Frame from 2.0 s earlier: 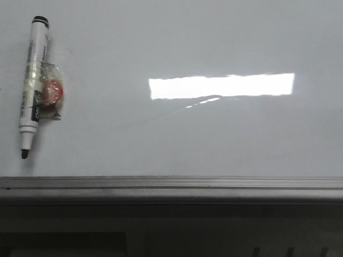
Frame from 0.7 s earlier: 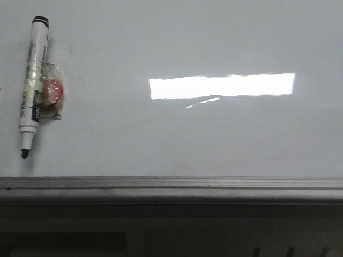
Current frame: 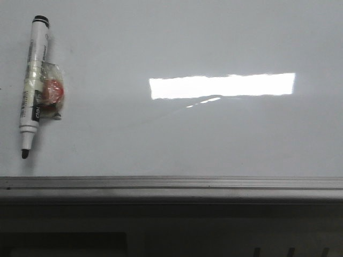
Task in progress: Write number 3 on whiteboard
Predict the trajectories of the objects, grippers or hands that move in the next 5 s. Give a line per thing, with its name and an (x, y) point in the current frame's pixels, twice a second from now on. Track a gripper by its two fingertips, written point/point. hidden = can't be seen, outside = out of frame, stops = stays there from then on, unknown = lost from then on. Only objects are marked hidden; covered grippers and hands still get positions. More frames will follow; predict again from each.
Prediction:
white marker with taped red magnet: (36, 86) (36, 86) (36, 86) (36, 86) (36, 86) (36, 86) (58, 86) (108, 69) (135, 64) (140, 64) (142, 56)
left gripper: outside outside outside outside outside (53, 116)/(13, 122) (62, 117)/(43, 119) (98, 112)/(83, 99) (114, 114)/(101, 91) (118, 115)/(106, 91) (108, 104)/(95, 82)
right gripper: outside outside outside outside outside outside outside outside (179, 64)/(201, 35) (156, 63)/(176, 47) (132, 61)/(150, 60)

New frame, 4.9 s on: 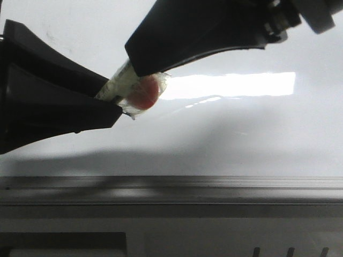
white marker with taped red magnet: (140, 65) (150, 19) (162, 0) (191, 0) (191, 19) (159, 51) (136, 64) (124, 53) (119, 42) (112, 34) (63, 52)
left gripper: (118, 116)/(106, 92) (70, 54)/(51, 43) (31, 15)/(12, 13) (18, 6)/(0, 5) (18, 5)/(0, 4) (17, 4)/(0, 4) (21, 6)/(0, 2) (98, 86)/(75, 51) (115, 105)/(94, 79) (109, 102)/(89, 83) (74, 105)/(37, 59)
right gripper: (132, 61)/(150, 60) outside outside outside (190, 4)/(208, 3) (154, 36)/(177, 36) (128, 47)/(155, 49) (117, 33)/(150, 35) (119, 19)/(150, 20) (92, 16)/(171, 18) outside

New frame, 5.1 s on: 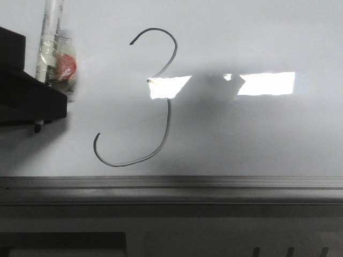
white marker with taped red magnet: (51, 57) (47, 63) (47, 77) stops
left gripper: (66, 106)/(25, 54) (63, 110)/(21, 49) (63, 120)/(20, 50) (63, 119)/(20, 49) outside outside outside outside outside outside outside

